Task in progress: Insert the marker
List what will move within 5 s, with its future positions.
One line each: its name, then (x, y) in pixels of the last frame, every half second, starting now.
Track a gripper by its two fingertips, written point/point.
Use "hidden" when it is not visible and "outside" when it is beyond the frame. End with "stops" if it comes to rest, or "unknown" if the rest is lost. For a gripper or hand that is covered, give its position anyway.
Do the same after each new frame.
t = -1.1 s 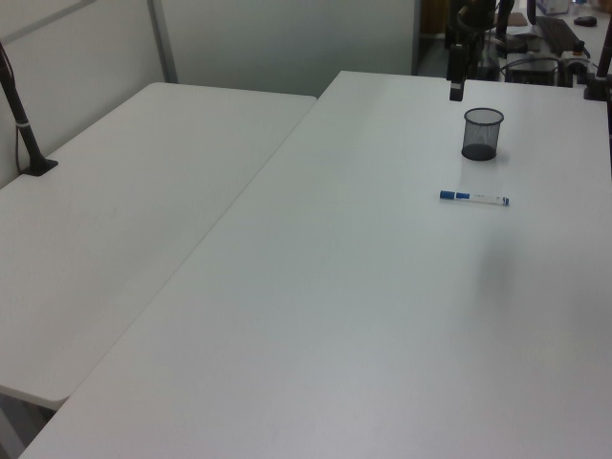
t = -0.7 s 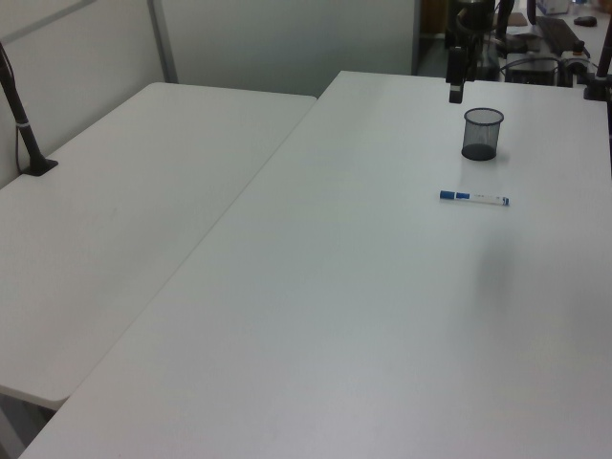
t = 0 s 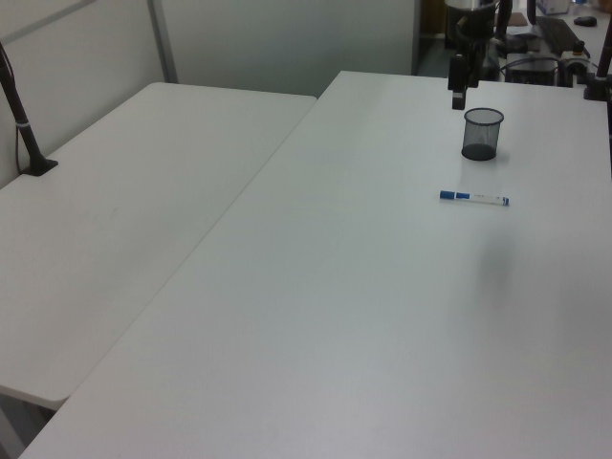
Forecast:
blue and white marker: (474, 198) (474, 198) (474, 198) (474, 197) (472, 196) (457, 137) (465, 100) (473, 97) (472, 103) (478, 127) (478, 129)
gripper: (472, 88)/(459, 108) (472, 117)/(461, 137) (460, 161)/(448, 181) (449, 188)/(443, 198) (446, 190)/(443, 194) (428, 126)/(425, 129) (443, 83)/(439, 86) (458, 77)/(454, 79) (454, 85)/(449, 89) (449, 81)/(430, 96) (418, 100)/(404, 120)

